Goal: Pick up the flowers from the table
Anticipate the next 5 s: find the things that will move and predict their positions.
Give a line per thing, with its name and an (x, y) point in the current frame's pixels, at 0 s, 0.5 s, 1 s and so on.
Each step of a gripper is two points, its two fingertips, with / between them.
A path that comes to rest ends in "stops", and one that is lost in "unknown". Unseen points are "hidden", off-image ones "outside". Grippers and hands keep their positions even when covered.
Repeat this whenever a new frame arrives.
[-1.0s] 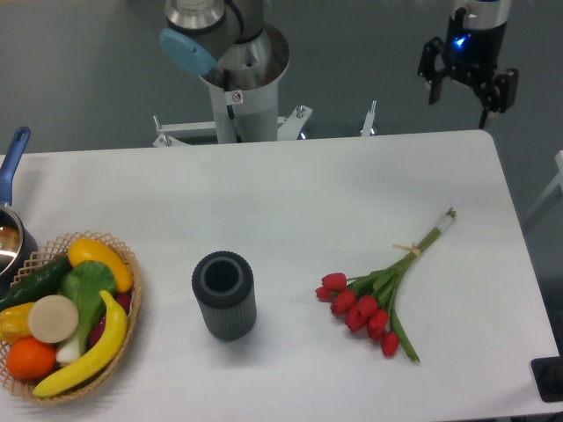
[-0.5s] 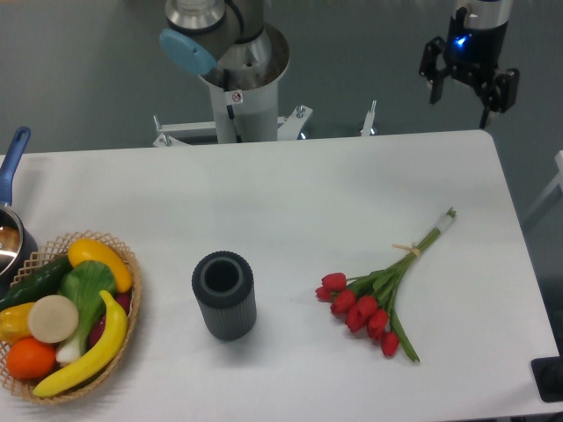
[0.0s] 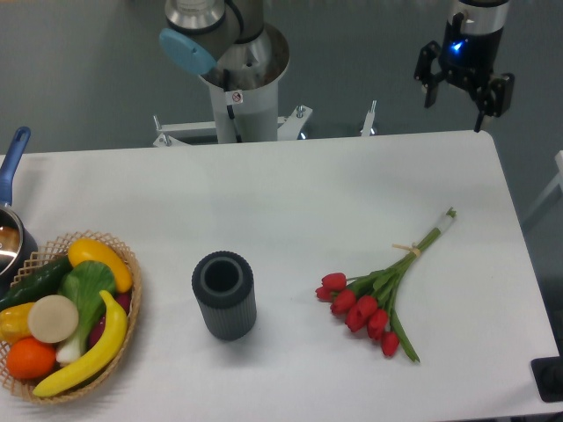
gripper: (479, 128)/(433, 105) (460, 150)/(413, 128) (433, 199)/(386, 177) (421, 222)/(374, 202) (428, 256)/(384, 233) (430, 281)/(387, 256) (418, 289)/(378, 263) (411, 294)/(371, 267) (405, 297)/(367, 270) (404, 300)/(366, 273) (398, 298)/(369, 277)

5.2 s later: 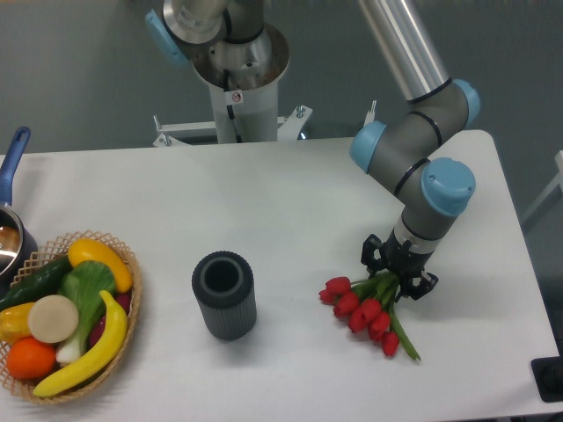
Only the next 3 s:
bouquet of red tulips: (384, 290) (385, 291) (386, 289) (390, 282) (394, 274) (403, 250) (418, 222)
gripper: (397, 297)/(371, 279) (396, 296)/(376, 282) (396, 296)/(376, 283) (405, 289)/(384, 276) (412, 282)/(387, 270) (422, 257)/(393, 246) (437, 228)/(404, 219)

